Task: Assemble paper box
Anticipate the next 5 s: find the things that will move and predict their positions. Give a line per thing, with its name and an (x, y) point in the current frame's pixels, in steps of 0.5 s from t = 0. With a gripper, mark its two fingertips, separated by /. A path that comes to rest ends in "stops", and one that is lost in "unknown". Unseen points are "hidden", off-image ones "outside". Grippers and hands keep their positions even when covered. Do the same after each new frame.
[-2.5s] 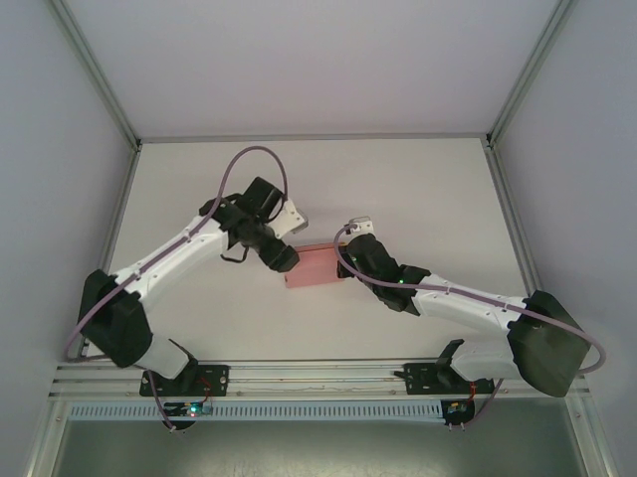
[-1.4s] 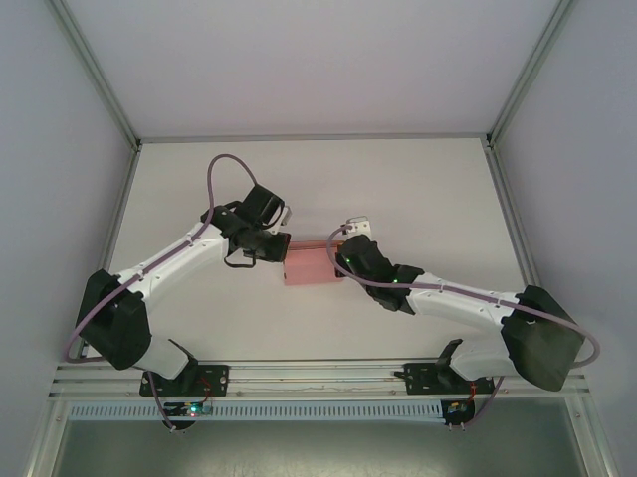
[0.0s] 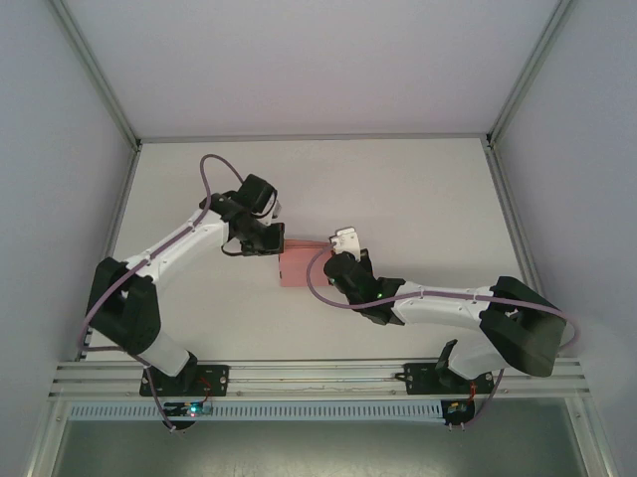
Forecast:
robot's left gripper: (280, 249)/(280, 249) (280, 254)/(281, 254) (285, 255)/(285, 255) (284, 258)/(284, 259) (281, 261)/(290, 262) (263, 260)/(296, 266) (259, 265)/(287, 254) (270, 264)/(286, 253) (279, 260)/(283, 257) stops
robot's right gripper: (337, 250)/(337, 250) (337, 252)/(337, 252) (320, 247)/(355, 240) (334, 237)/(367, 240) (336, 248)/(363, 254) (335, 252)/(360, 258) (334, 251)/(357, 257) (333, 248)/(353, 254) (334, 250)/(347, 254) (338, 253)/(341, 253) (337, 250)/(338, 250)

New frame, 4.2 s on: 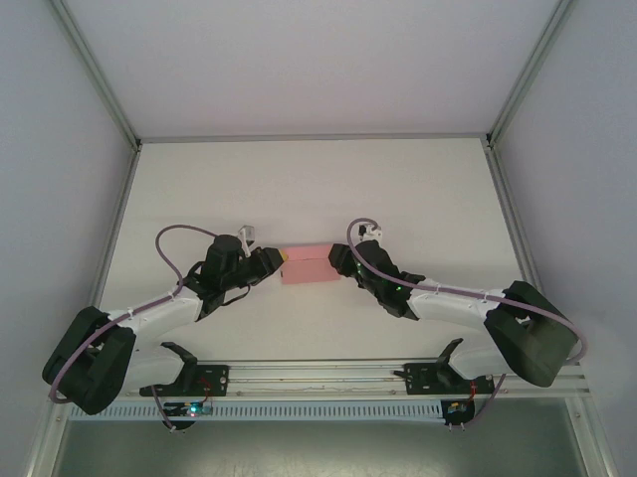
pink paper box: (310, 264) (310, 263) (310, 261) (310, 261) (310, 262) (311, 262) (311, 257) (313, 251) (313, 247) (308, 248) (308, 248)
robot's left gripper: (280, 259)/(283, 256) (279, 261)/(282, 259) (278, 257)/(283, 254) (259, 257)/(287, 247) (231, 219)/(266, 211) (212, 229)/(249, 221) (208, 236)/(246, 229) (204, 238)/(242, 230) (204, 241)/(241, 234) stops
robot's right gripper: (335, 250)/(343, 253) (338, 253)/(340, 253) (336, 248)/(339, 248) (338, 241)/(356, 241) (310, 246)/(332, 221) (306, 273)/(307, 237) (306, 268)/(305, 250) (306, 252)/(305, 237) (307, 247)/(305, 234) (303, 261)/(300, 238) (301, 268)/(300, 237)

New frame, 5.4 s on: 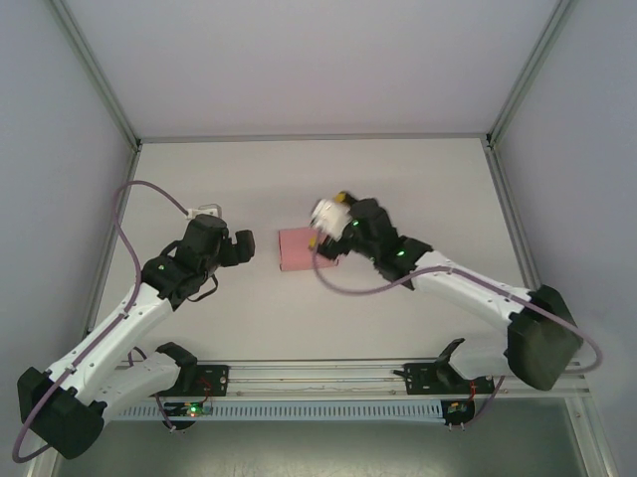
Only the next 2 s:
robot's left gripper: (206, 241)/(243, 235) (187, 231)/(224, 226) (177, 233)/(212, 226) (185, 228)/(219, 225) (183, 223)/(217, 219)
robot's right gripper: (313, 235)/(334, 202) (394, 214)/(428, 215) (407, 218)/(443, 217) (411, 220)/(446, 219) (416, 213)/(451, 214)

